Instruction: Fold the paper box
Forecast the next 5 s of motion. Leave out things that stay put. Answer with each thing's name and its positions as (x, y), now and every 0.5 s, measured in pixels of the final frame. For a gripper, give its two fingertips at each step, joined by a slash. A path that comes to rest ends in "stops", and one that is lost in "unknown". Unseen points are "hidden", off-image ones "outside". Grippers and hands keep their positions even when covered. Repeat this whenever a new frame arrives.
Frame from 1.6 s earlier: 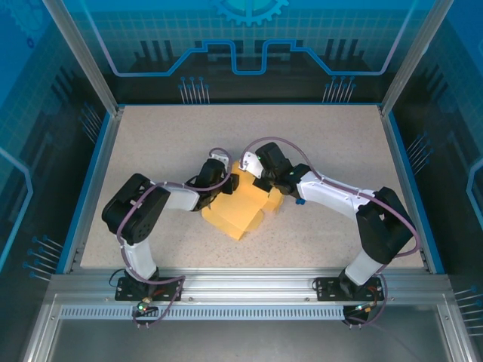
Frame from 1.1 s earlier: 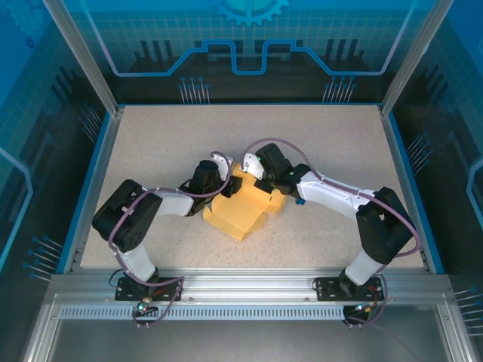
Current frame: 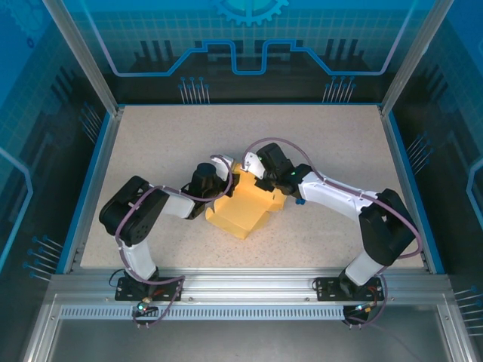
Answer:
yellow paper box: (245, 200) (247, 203) (248, 207) (249, 209) (247, 205) (245, 201) (241, 196) (237, 194) (235, 195) stops
robot's left gripper: (237, 173)/(238, 173) (242, 178)/(244, 179) (243, 180)/(244, 181) (243, 181)/(245, 182) (242, 181)/(244, 183) (236, 177)/(237, 178) (225, 167)/(226, 167) (220, 168)/(221, 168) (216, 168)/(217, 169) (211, 169)/(212, 170) (211, 168)/(212, 168)
robot's right gripper: (260, 174)/(262, 170) (255, 170)/(262, 161) (255, 165)/(263, 161) (249, 172)/(256, 169) (248, 174)/(255, 171) (259, 159)/(269, 154) (261, 168)/(275, 160) (260, 177)/(274, 170) (247, 179)/(259, 173) (249, 179)/(262, 174) (253, 193)/(268, 190)

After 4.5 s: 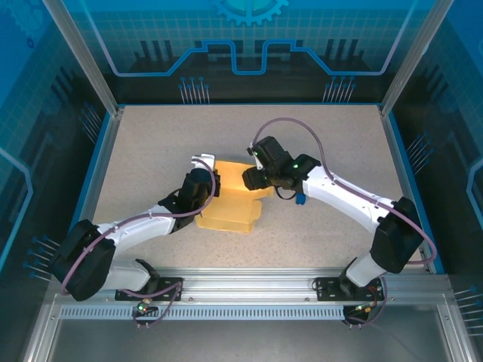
robot's right gripper: (248, 178)/(262, 174) (253, 193)/(268, 190) (255, 195)/(271, 194) (248, 190)/(262, 188) (236, 191)/(249, 188) (243, 187)/(257, 181) (280, 168)/(294, 163) (276, 187)/(285, 185) (256, 186)/(266, 182) (250, 184)/(260, 180) (248, 185)/(260, 180)

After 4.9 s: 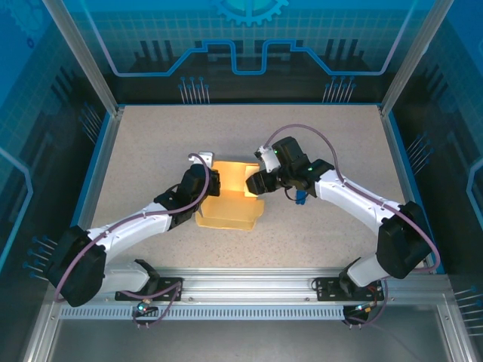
robot's right gripper: (249, 185)/(260, 180) (249, 186)/(260, 181) (251, 184)/(261, 181) (259, 182)/(262, 181) (261, 177)/(263, 176) (262, 175)/(264, 175) (259, 178)/(263, 176) (254, 176)/(266, 172) (260, 174)/(264, 173) (261, 172)/(264, 171) (249, 176)/(263, 170)

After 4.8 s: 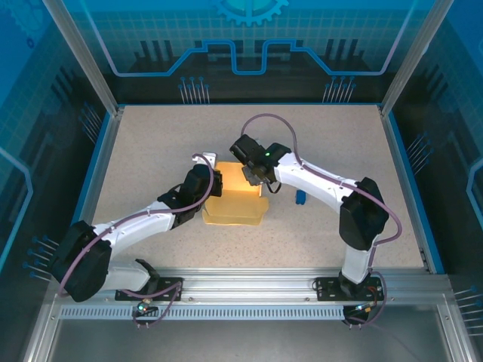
robot's right gripper: (256, 175)/(266, 171) (247, 170)/(263, 164) (254, 164)/(270, 159) (245, 181)/(259, 175) (252, 181)/(259, 178) (254, 177)/(258, 176) (253, 178)/(259, 176) (255, 177)/(258, 176) (256, 175)/(257, 174) (252, 177)/(258, 175) (243, 171)/(258, 167)

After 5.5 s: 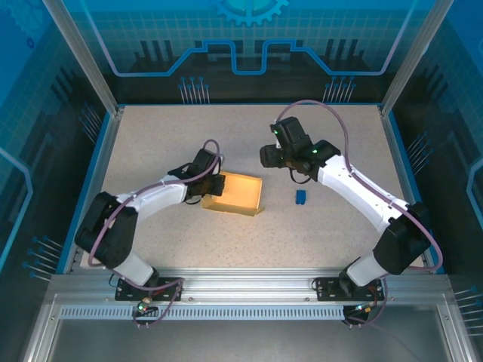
yellow paper box: (234, 194) (239, 189) (243, 190) (246, 190) (244, 193) (233, 199) (235, 199) (241, 197) stops
small blue block: (300, 197) (300, 197) (300, 197) (300, 197) (300, 197) (300, 197) (300, 197) (300, 197) (301, 197) (288, 198) (256, 198)
robot's left gripper: (217, 183)/(218, 184) (225, 183)/(226, 183) (228, 177)/(234, 179) (208, 153)/(222, 155) (181, 177)/(197, 175) (181, 203)/(194, 198) (205, 203)/(217, 199) (216, 189)/(227, 186) (210, 184)/(223, 181) (207, 187)/(220, 185) (200, 189)/(214, 187)
robot's right gripper: (265, 155)/(282, 153) (280, 172)/(296, 170) (279, 174)/(294, 172) (264, 176)/(277, 174) (253, 186)/(265, 186) (244, 202)/(256, 203) (263, 187)/(277, 187) (295, 186)/(312, 185) (295, 196)/(308, 196) (293, 197)/(301, 196) (252, 197)/(261, 195)

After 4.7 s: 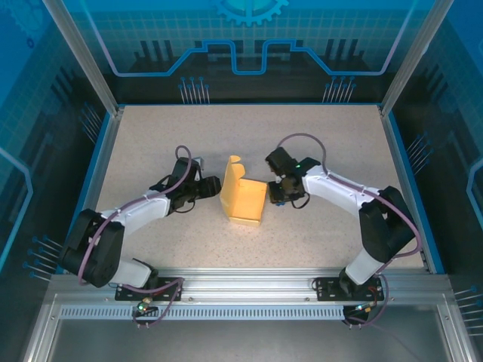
yellow paper box: (243, 196) (243, 196) (243, 197) (243, 196) (243, 196) (243, 196) (245, 196) (251, 199) (254, 202) stops
small blue block: (281, 198) (253, 199) (248, 202) (248, 202) (248, 202) (248, 202) (248, 202) (251, 203) (253, 207) stops
robot's left gripper: (204, 187)/(217, 185) (197, 189)/(212, 187) (196, 187)/(210, 185) (206, 184)/(220, 183) (190, 185)/(206, 183) (201, 215)/(215, 214) (213, 217)/(226, 216) (215, 210)/(229, 209) (219, 201)/(233, 200) (205, 207)/(219, 205) (212, 222)/(225, 220)
robot's right gripper: (276, 197)/(284, 196) (249, 200)/(258, 198) (245, 199)/(257, 197) (264, 181)/(279, 179) (261, 179)/(274, 177) (257, 173)/(270, 171) (259, 178)/(272, 176) (267, 182)/(280, 180) (275, 189)/(288, 188) (278, 194)/(291, 193) (276, 189)/(289, 188)

